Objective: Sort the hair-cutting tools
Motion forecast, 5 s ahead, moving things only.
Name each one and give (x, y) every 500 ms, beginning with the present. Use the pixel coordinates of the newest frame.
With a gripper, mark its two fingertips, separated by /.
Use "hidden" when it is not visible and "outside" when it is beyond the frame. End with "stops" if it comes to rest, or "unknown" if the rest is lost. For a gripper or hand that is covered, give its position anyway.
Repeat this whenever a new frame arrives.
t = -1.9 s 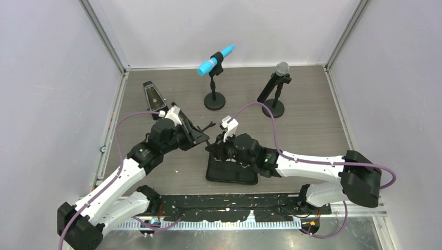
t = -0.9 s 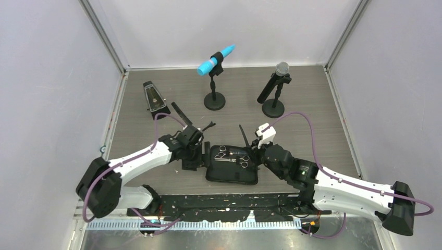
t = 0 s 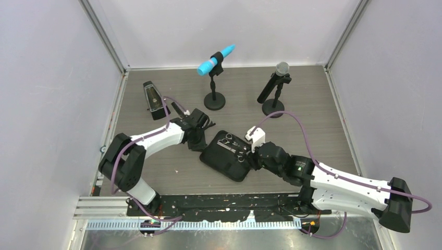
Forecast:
black hair clip: (242, 150) (234, 159) (233, 162) (233, 163) (233, 165) stops
robot's left gripper: (203, 150)/(204, 150) (193, 146)/(206, 145) (209, 157)/(215, 156) stops
robot's right gripper: (245, 156)/(247, 154) (241, 176)/(242, 175) (240, 182)/(241, 181) (242, 181)/(243, 180) (245, 184)/(246, 182) (240, 179)/(241, 177) (235, 177)/(239, 173) (236, 171)/(245, 163) (237, 180)/(243, 174) (239, 175)/(241, 174) (237, 172)/(239, 171)

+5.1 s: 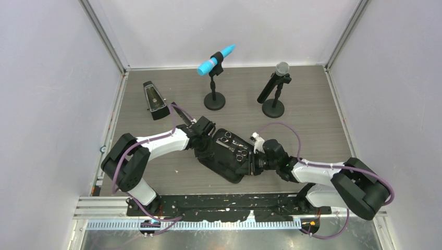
robot's right gripper: (237, 171)/(239, 171) (237, 166)/(243, 167) (236, 165)/(243, 158) (233, 173)/(238, 165) (232, 171)/(233, 169) (229, 167)/(230, 166) (230, 164)/(234, 163) (234, 166)/(240, 162) (231, 174)/(237, 168) (233, 170)/(235, 168) (236, 166)/(236, 167)

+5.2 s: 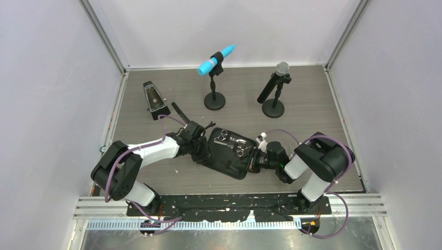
robot's right gripper: (234, 166)/(235, 167) (238, 160)/(244, 159) (240, 173)/(246, 169) (238, 173)/(244, 169) (238, 173)/(241, 170) (235, 170)/(237, 168) (231, 169)/(233, 168) stops

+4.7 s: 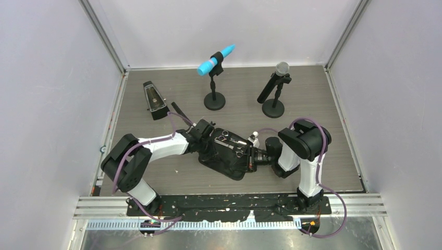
robot's right gripper: (231, 168)/(232, 169) (232, 164)/(236, 167) (237, 166)/(245, 164) (231, 169)/(236, 163) (228, 172)/(232, 165) (229, 169)/(232, 164) (230, 167)/(232, 165) (232, 165)/(232, 164) (235, 168)/(236, 167) (235, 167)/(235, 166) (233, 163)/(237, 160)

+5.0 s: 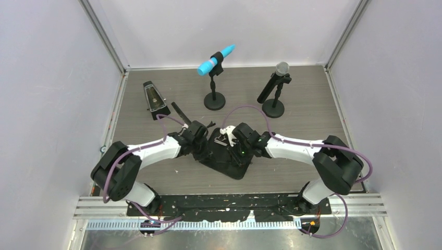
black hair clip: (205, 129) (205, 129) (205, 129) (206, 130) (204, 132) (203, 131) (205, 130) (215, 126) (218, 124) (219, 124) (224, 125)
robot's left gripper: (211, 158)/(214, 157) (196, 143)/(208, 138) (199, 120)/(211, 120) (203, 125)/(212, 126) (205, 130)/(207, 131) (202, 133)/(203, 133) (204, 131)/(205, 131) (217, 127)/(218, 127) (220, 125)/(220, 125) (220, 126)/(220, 126) (206, 130)/(218, 129)
robot's right gripper: (233, 163)/(237, 160) (236, 154)/(244, 147) (245, 154)/(255, 146) (246, 154)/(256, 147) (247, 155)/(257, 148) (245, 153)/(256, 147) (232, 150)/(241, 144) (215, 147)/(221, 143) (212, 144)/(215, 141) (217, 140)/(218, 139) (223, 138)/(224, 137)

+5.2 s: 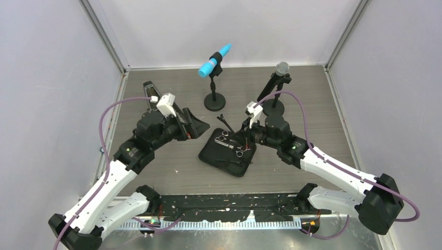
black hair clip: (227, 125) (228, 132) (227, 136) (225, 138) (216, 151) (215, 158) (215, 160) (217, 162) stops
robot's left gripper: (193, 126)/(209, 124) (202, 135)/(215, 131) (212, 136)/(218, 133) (216, 136)/(217, 135) (210, 151)/(211, 150) (205, 154)/(206, 154) (202, 157)/(203, 156) (207, 160)/(208, 159) (209, 163)/(216, 155) (197, 161)/(206, 154) (204, 156)/(210, 154)
robot's right gripper: (231, 137)/(232, 136) (233, 144)/(234, 143) (230, 146)/(231, 145) (230, 148)/(231, 146) (231, 160)/(236, 155) (234, 171)/(236, 169) (231, 172)/(233, 170) (230, 172)/(232, 170) (230, 173)/(233, 171) (238, 171)/(241, 170) (237, 172)/(239, 171)

